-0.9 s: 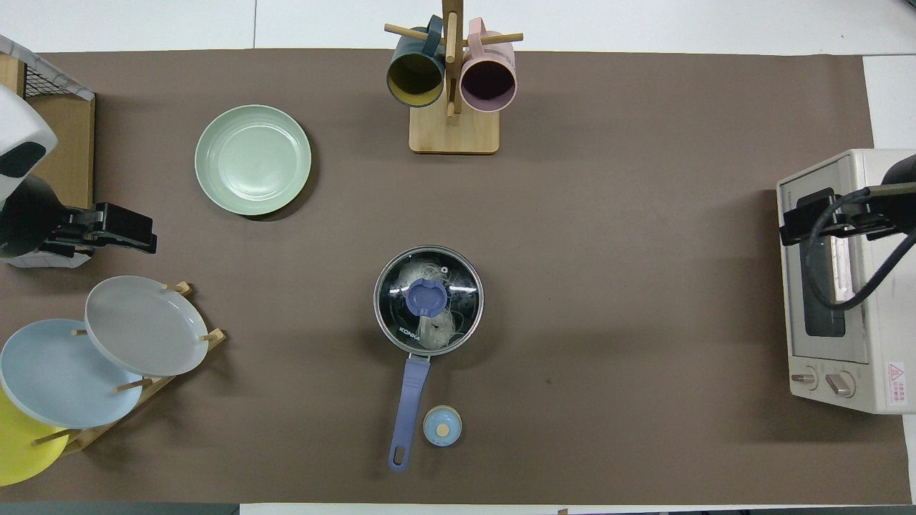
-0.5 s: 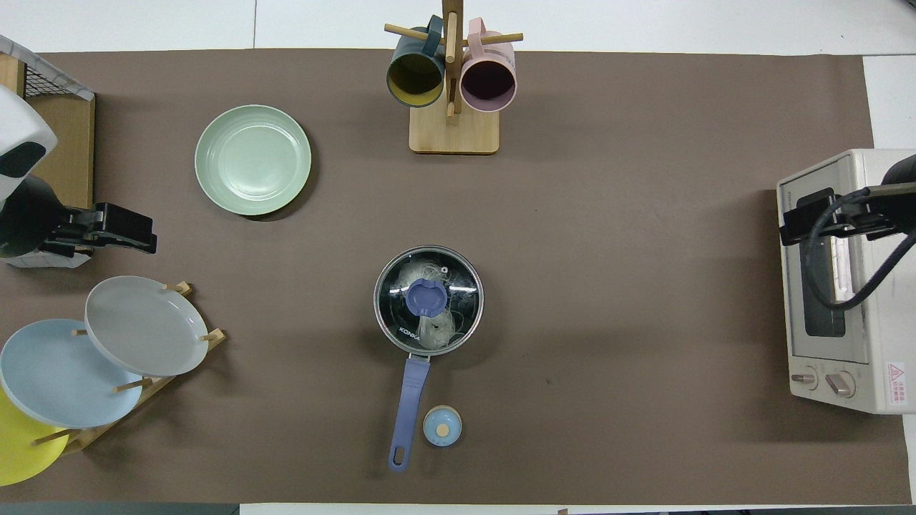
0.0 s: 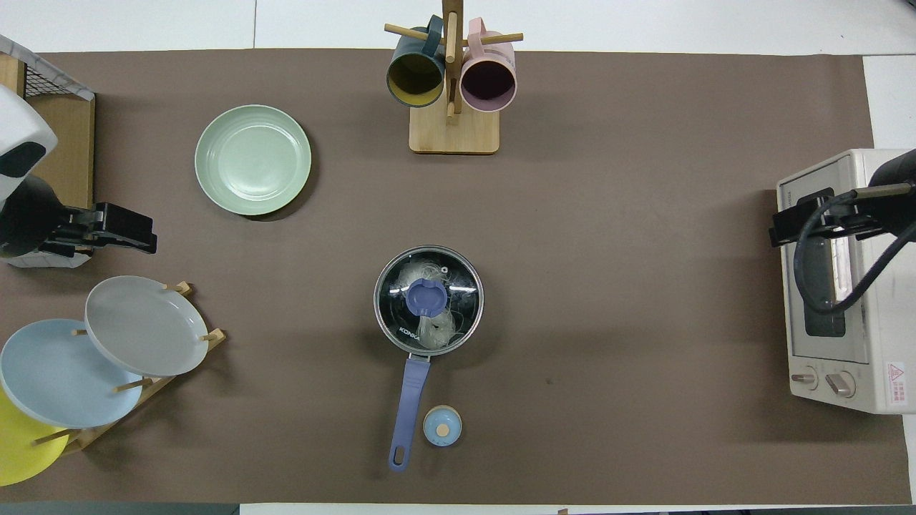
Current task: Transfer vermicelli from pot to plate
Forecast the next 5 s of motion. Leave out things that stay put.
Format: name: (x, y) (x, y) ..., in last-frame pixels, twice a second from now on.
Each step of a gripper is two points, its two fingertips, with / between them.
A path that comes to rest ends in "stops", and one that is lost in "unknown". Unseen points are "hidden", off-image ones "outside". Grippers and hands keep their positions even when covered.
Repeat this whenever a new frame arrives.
glass lid with blue knob: (428, 299) (428, 299) (428, 299) hidden hidden (428, 299) (428, 298) (430, 293) (448, 285) (586, 225) (647, 224)
robot's left gripper: (147, 242)/(69, 246) (147, 242)/(69, 246) (147, 242)/(69, 246) (147, 242)/(69, 246) (147, 242)/(69, 246) (147, 242)/(69, 246) (147, 242)/(69, 246) (147, 242)/(69, 246) (154, 239)/(77, 242) (296, 252)/(226, 257) (446, 303)/(390, 314)
robot's right gripper: (854, 230)/(775, 237) (716, 237)/(637, 241) (506, 264)/(437, 259) (456, 292)/(396, 292) (458, 292)/(400, 293) (450, 300)/(396, 301) (450, 301)/(401, 303) (447, 299)/(408, 300) (496, 256)/(453, 258) (628, 201)/(586, 211) (674, 215)/(637, 225)

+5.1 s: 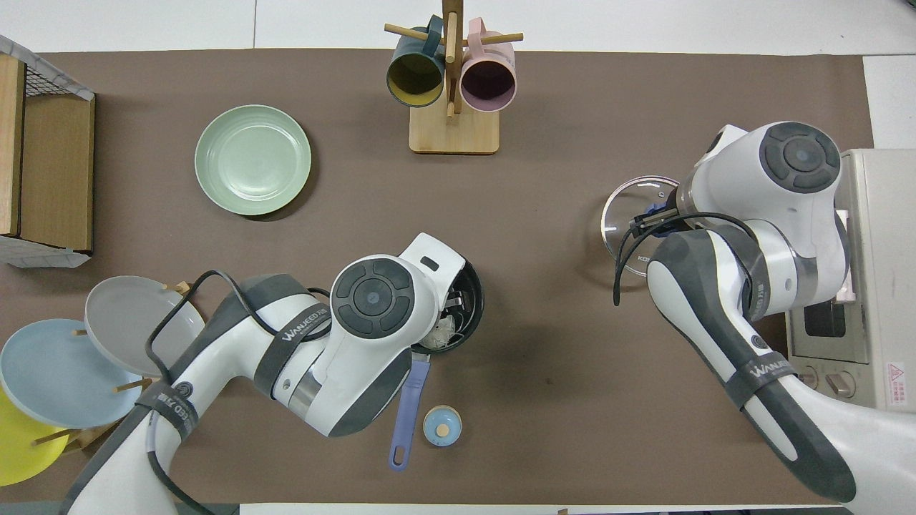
glass lid with blue knob: (651, 226) (666, 231) (671, 236) stops
white vermicelli bundle: (429, 302) (429, 302) hidden hidden hidden (259, 188) (227, 163) (252, 161) stops
robot's left gripper: (448, 304)/(393, 316) (458, 307)/(406, 318) (457, 314)/(417, 319) (438, 305)/(430, 306) (385, 270)/(376, 271) (234, 192)/(225, 194) (219, 160)/(211, 161) (244, 165)/(238, 166) (255, 165)/(229, 166) (199, 160)/(140, 168) (132, 226)/(56, 233)
robot's right gripper: (678, 218)/(642, 229) (693, 224)/(658, 234) (701, 227)/(666, 237) (708, 226)/(660, 239) (754, 214)/(695, 229) (859, 243)/(780, 259) (854, 248)/(774, 253) (861, 244)/(781, 248) (869, 243)/(788, 247) stops

